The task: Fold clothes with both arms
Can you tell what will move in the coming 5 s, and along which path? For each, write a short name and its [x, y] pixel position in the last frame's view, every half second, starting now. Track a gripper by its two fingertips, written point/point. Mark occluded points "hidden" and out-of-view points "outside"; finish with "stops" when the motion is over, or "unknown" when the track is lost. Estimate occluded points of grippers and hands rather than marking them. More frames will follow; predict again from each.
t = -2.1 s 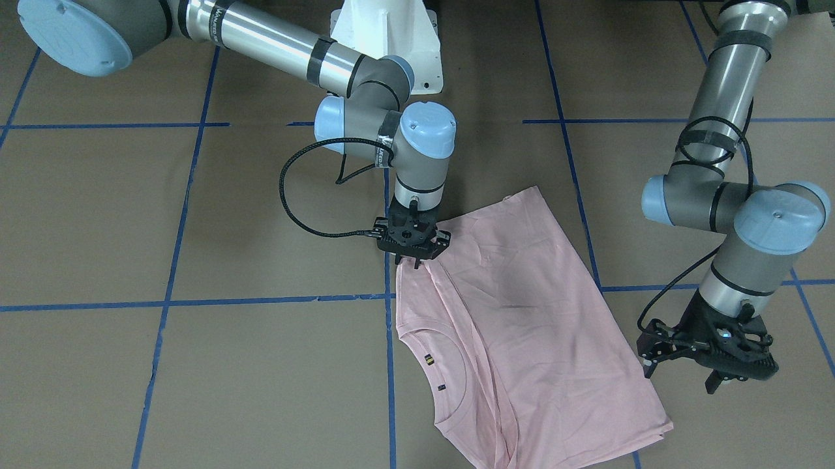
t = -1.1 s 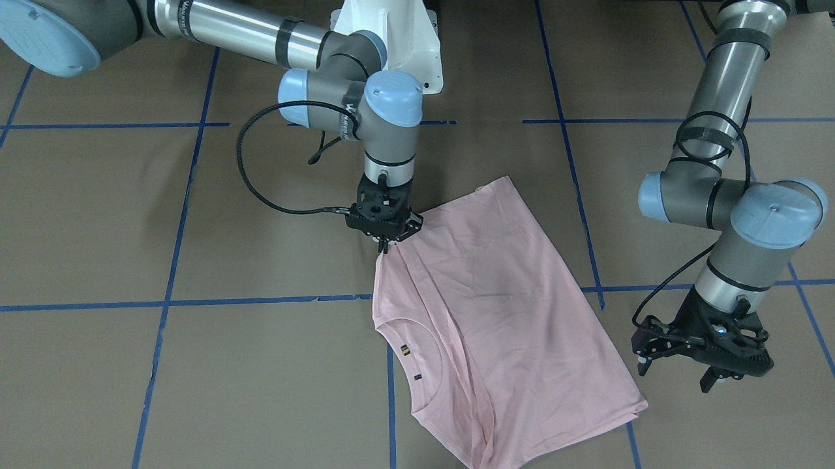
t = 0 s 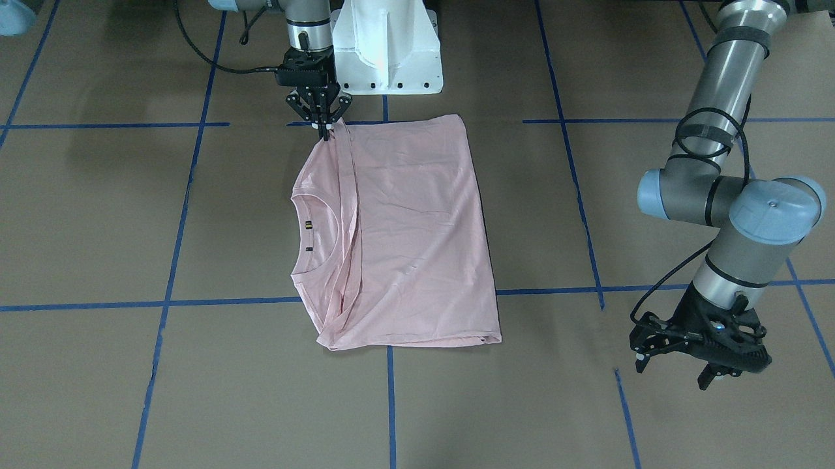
robot's left gripper: [698, 386]/[640, 370] [697, 385]/[639, 369] [697, 385]/[639, 369] [696, 385]/[639, 369] [696, 385]/[638, 369] [696, 385]/[638, 369] [695, 385]/[638, 368] [695, 384]/[637, 368] [685, 378]/[628, 361] [607, 287]/[556, 273] [505, 147]/[463, 139]
robot's right gripper: [326, 140]/[325, 140] [344, 133]/[321, 134] [361, 128]/[323, 134] [350, 125]/[332, 129] [348, 119]/[336, 122] [343, 122]/[342, 122] [328, 124]/[328, 124] [323, 115]/[320, 115] [344, 105]/[312, 110] [345, 94]/[302, 104] [335, 94]/[292, 106]

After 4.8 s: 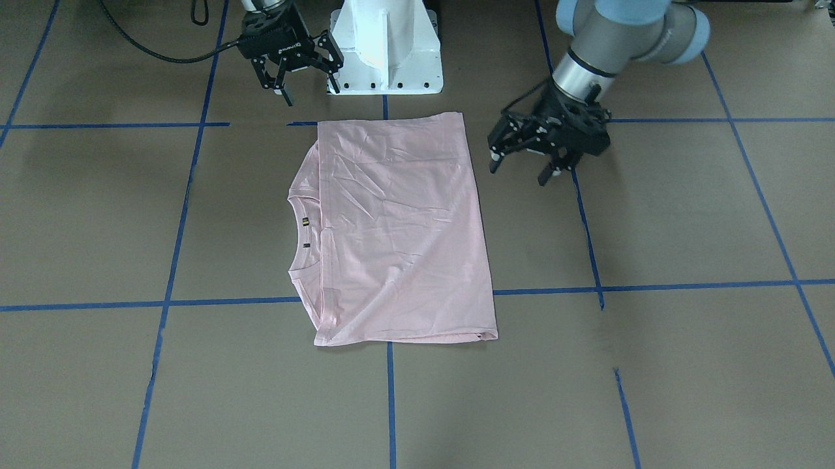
robot's left gripper: [538, 185]/[493, 173] [476, 119]/[442, 117] [467, 114]/[443, 116] [466, 117]/[445, 119] [463, 119]/[443, 121] [459, 120]/[444, 121] [451, 120]/[451, 120] [449, 118]/[448, 118] stops
robot's right gripper: [338, 92]/[295, 104] [331, 98]/[288, 110] [329, 101]/[286, 112] [328, 103]/[285, 114] [328, 104]/[285, 115] [328, 104]/[285, 115] [327, 107]/[285, 116] [327, 136]/[293, 135] [338, 153]/[311, 148] [347, 145]/[319, 140] [349, 139]/[322, 133]

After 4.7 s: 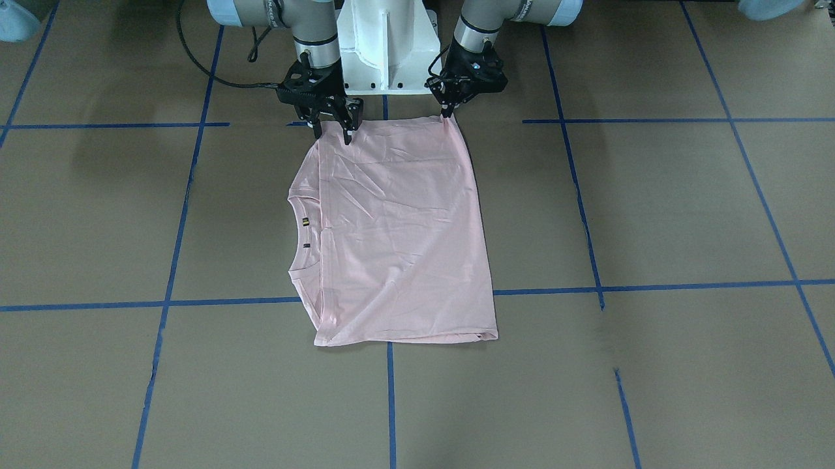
pink t-shirt: [395, 233] [395, 233] [395, 233] [395, 233] [395, 233] [395, 233] [394, 233] [389, 204] [384, 174] [382, 168] [384, 188]
robot's left gripper: [445, 117]/[444, 117] [445, 117]/[445, 117] [445, 117]/[444, 117] [444, 117]/[444, 117] [444, 117]/[444, 117] [444, 116]/[443, 116] [441, 110]/[440, 110] [443, 50]/[443, 50] [448, 28]/[448, 28] [459, 81]/[459, 81] [469, 135]/[469, 135]
robot's right gripper: [348, 142]/[321, 137] [349, 137]/[322, 132] [348, 137]/[322, 131] [346, 138]/[321, 133] [340, 139]/[329, 136] [336, 138]/[335, 138] [338, 135]/[337, 135] [328, 86]/[327, 86] [318, 56]/[317, 55] [324, 100]/[323, 100] [327, 161]/[326, 161]

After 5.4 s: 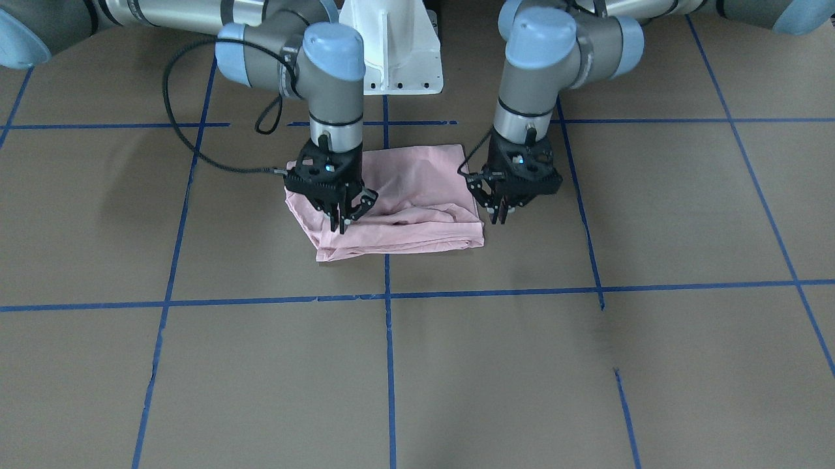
robot's left gripper: [499, 218]/[492, 218] [564, 277]/[524, 273] [574, 252]/[521, 243] [624, 229]/[570, 215] [752, 216]/[692, 199] [812, 207]/[751, 196] outside outside stops
robot's right gripper: [340, 228]/[337, 227] [329, 318]/[292, 313] [300, 310]/[247, 306] [191, 261]/[131, 265] outside outside outside stops

